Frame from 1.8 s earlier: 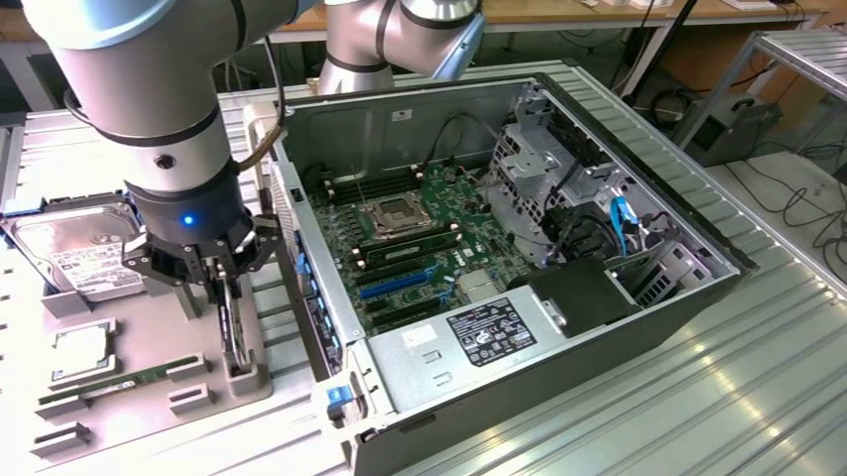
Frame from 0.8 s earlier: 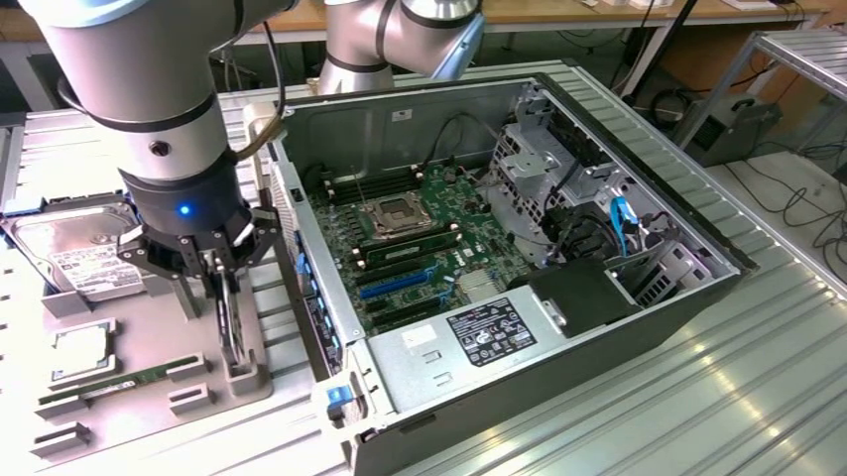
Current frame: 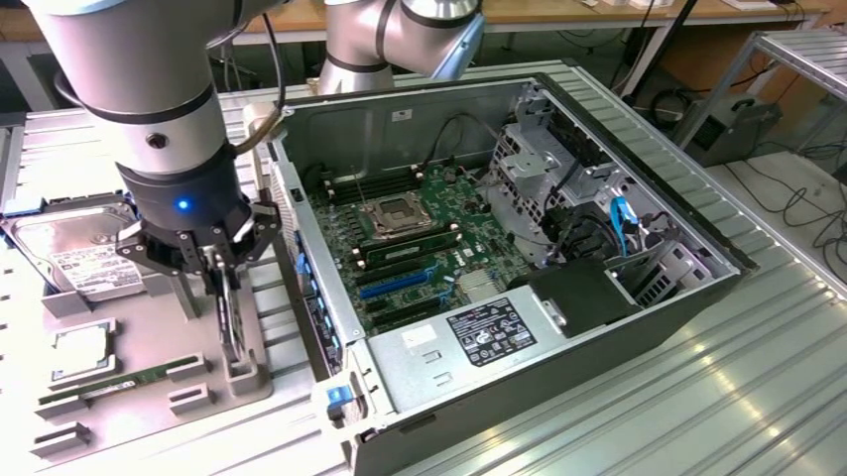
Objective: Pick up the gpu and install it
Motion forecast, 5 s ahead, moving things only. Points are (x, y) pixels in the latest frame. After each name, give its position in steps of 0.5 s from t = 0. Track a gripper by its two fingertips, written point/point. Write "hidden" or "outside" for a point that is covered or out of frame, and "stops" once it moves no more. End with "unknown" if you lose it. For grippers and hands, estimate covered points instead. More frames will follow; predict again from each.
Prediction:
gripper: (235, 282)/(217, 286) (233, 279)/(216, 283) (233, 276)/(215, 280) (232, 274)/(214, 278) (232, 273)/(214, 276) (231, 271)/(213, 275) (231, 270)/(213, 273) (230, 269)/(212, 272) stops

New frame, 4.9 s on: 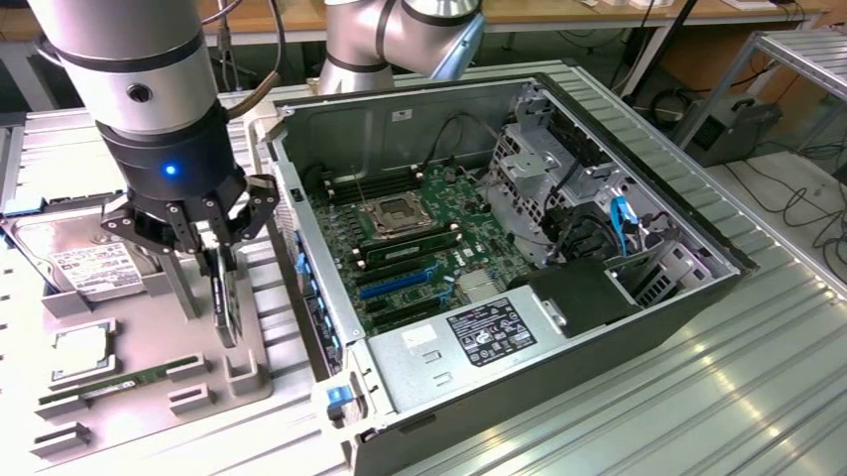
graphics card: (224, 291) (223, 289) (223, 287) (222, 285) (220, 281) (219, 278) (218, 276) (218, 273) (217, 270) stops
gripper: (229, 263)/(210, 267) (228, 262)/(210, 265) (228, 259)/(209, 263) (227, 258)/(208, 262) (226, 255)/(207, 259) (225, 251)/(206, 255) (224, 249)/(205, 252) (223, 246)/(204, 249) (222, 242)/(203, 246) stops

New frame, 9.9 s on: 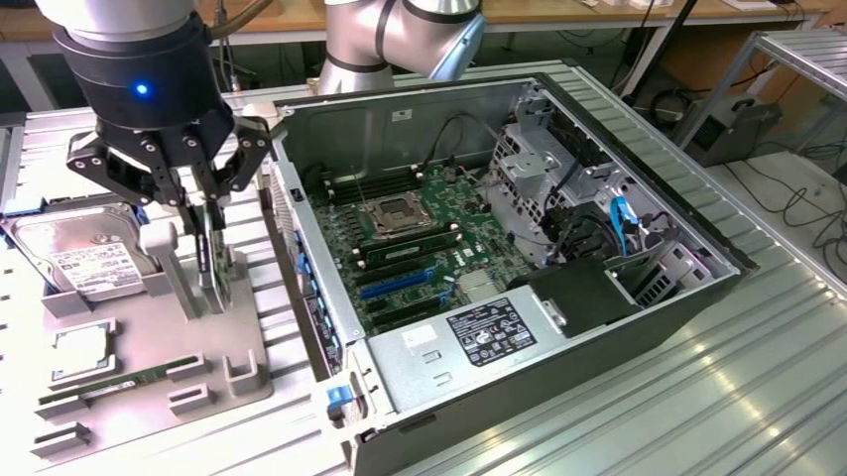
graphics card: (212, 250) (211, 246) (205, 226) (200, 209) (204, 201) (214, 200) (219, 198) (224, 197) (228, 196) (231, 195) (235, 194)
gripper: (217, 222)/(196, 226) (216, 221)/(196, 225) (212, 206)/(190, 209) (203, 172)/(180, 175) (211, 171)/(188, 174) (219, 169)/(196, 172) (224, 168)/(202, 171) (229, 168)/(207, 171) (232, 167)/(210, 170) (236, 166)/(214, 169) (240, 166)/(218, 169)

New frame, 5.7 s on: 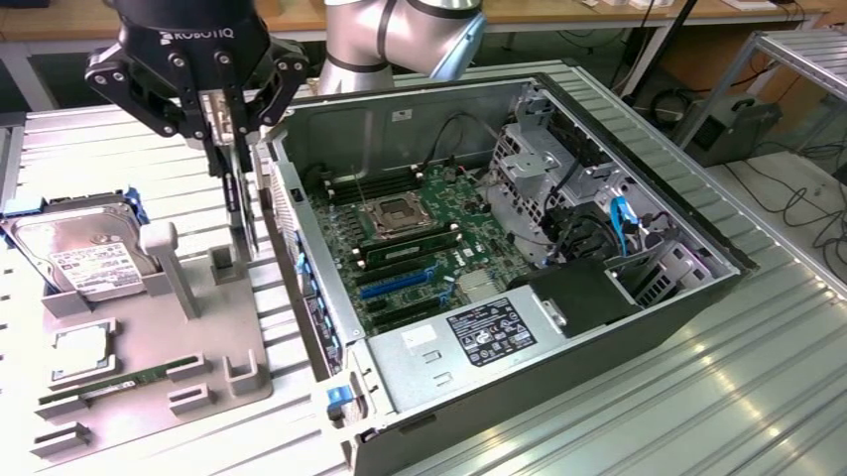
graphics card: (240, 193) (242, 192) (245, 191) (249, 190) (252, 190) (255, 189) (261, 188) (267, 187) (274, 186) (282, 184) (287, 183)
gripper: (243, 165)/(221, 168) (245, 165)/(224, 168) (249, 164)/(228, 167) (253, 164)/(231, 167) (256, 163)/(235, 166) (260, 162)/(238, 165) (265, 162)/(244, 164) (272, 160)/(252, 163) (278, 159)/(257, 162) (285, 158)/(264, 161) (291, 157)/(271, 160)

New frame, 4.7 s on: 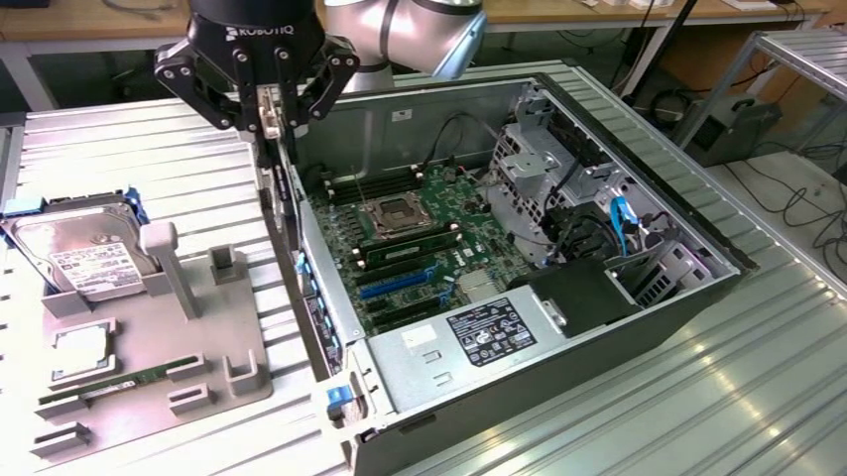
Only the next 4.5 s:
graphics card: (285, 184) (289, 183) (294, 182) (299, 181) (303, 181) (306, 180) (310, 179) (314, 178) (317, 177) (322, 176)
gripper: (287, 158)/(267, 160) (293, 157)/(273, 159) (296, 157)/(276, 159) (304, 155)/(284, 157) (307, 154)/(287, 157) (310, 154)/(290, 156) (314, 153)/(294, 156) (320, 152)/(301, 155) (324, 151)/(305, 154) (328, 151)/(309, 153)

